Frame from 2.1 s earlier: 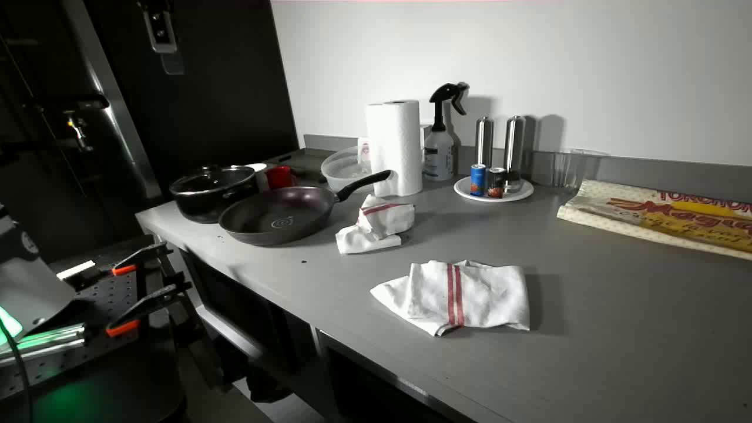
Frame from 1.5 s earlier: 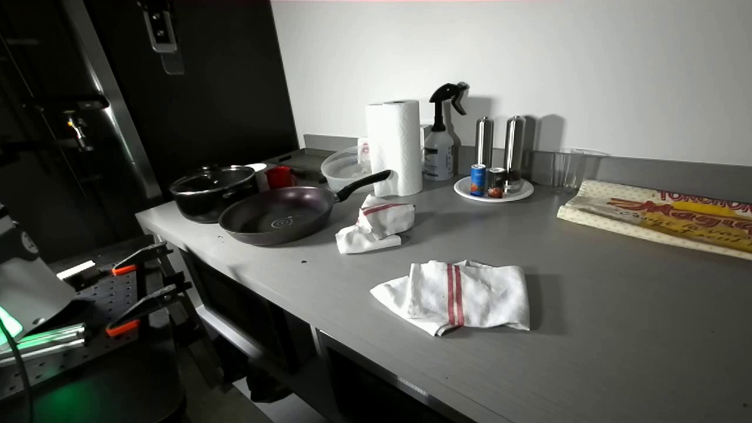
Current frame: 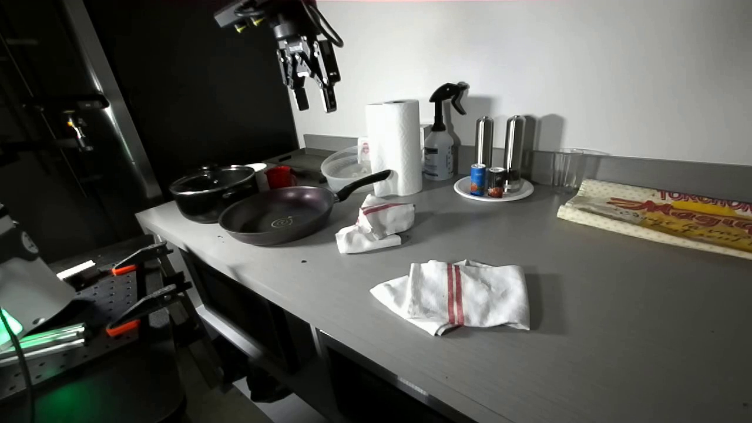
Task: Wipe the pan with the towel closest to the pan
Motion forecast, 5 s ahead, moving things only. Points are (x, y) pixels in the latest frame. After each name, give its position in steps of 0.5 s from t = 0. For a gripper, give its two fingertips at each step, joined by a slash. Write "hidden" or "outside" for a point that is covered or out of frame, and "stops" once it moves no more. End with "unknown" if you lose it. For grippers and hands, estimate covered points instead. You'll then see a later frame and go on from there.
crumpled white towel with red stripes: (376, 224) (376, 224) (376, 224) (376, 224) (376, 224) (376, 224) (376, 224) (376, 225) (377, 226) (379, 216) (382, 188)
gripper: (332, 112)/(307, 111) (365, 142)/(339, 135) (374, 173)/(349, 163) (374, 194)/(353, 182) (376, 217)/(358, 203) (383, 213)/(364, 201) (386, 216)/(366, 205) (386, 223)/(367, 213) (382, 228)/(374, 223) (382, 219)/(379, 217) (387, 177)/(384, 176)

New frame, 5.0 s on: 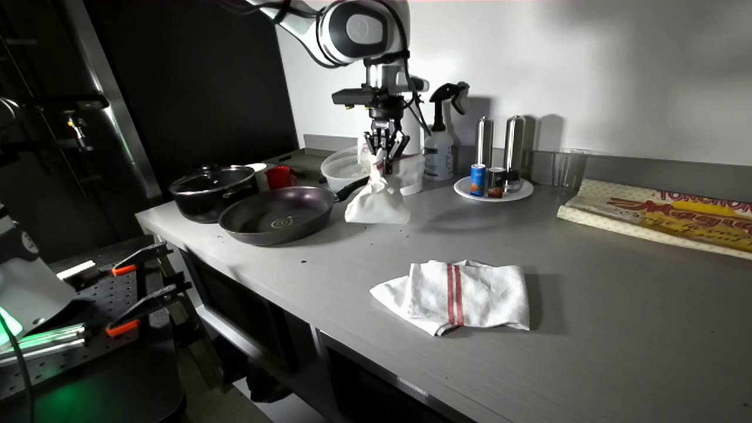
crumpled white towel with red stripes: (382, 188) (351, 157) (300, 158) (280, 173) (288, 192) (298, 207) (292, 216) (286, 219) (283, 218) (279, 216) (274, 215)
gripper: (387, 177)/(384, 176) (357, 137)/(352, 137) (306, 137)/(301, 137) (281, 155)/(276, 155) (295, 173)/(290, 173) (310, 196)/(305, 197) (302, 218)/(297, 219) (299, 226)/(295, 227) (291, 222)/(287, 223) (276, 217)/(273, 219) (277, 216)/(273, 217)

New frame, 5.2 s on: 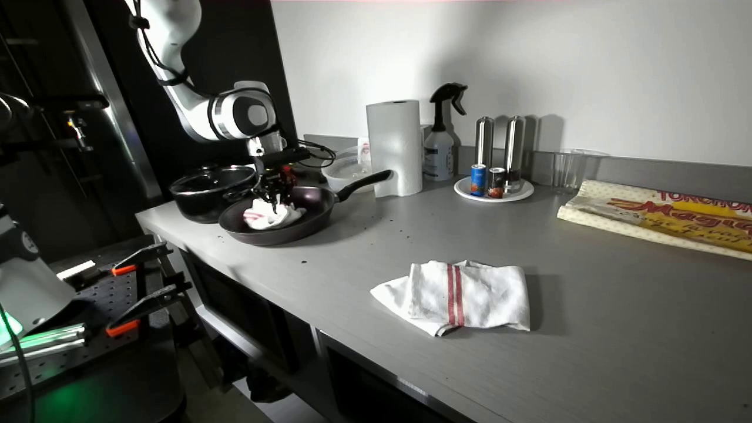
crumpled white towel with red stripes: (273, 214) (284, 213) (295, 212) (296, 213) (275, 217) (266, 218) (281, 213) (294, 209) (307, 194) (338, 166) (374, 166)
gripper: (283, 213)/(279, 214) (313, 203)/(310, 204) (319, 204)/(316, 206) (307, 213)/(303, 214) (277, 222)/(273, 223) (271, 220)/(267, 221) (292, 212)/(289, 213) (308, 207)/(304, 209) (318, 182)/(314, 183) (345, 147)/(341, 149) (377, 141)/(372, 143)

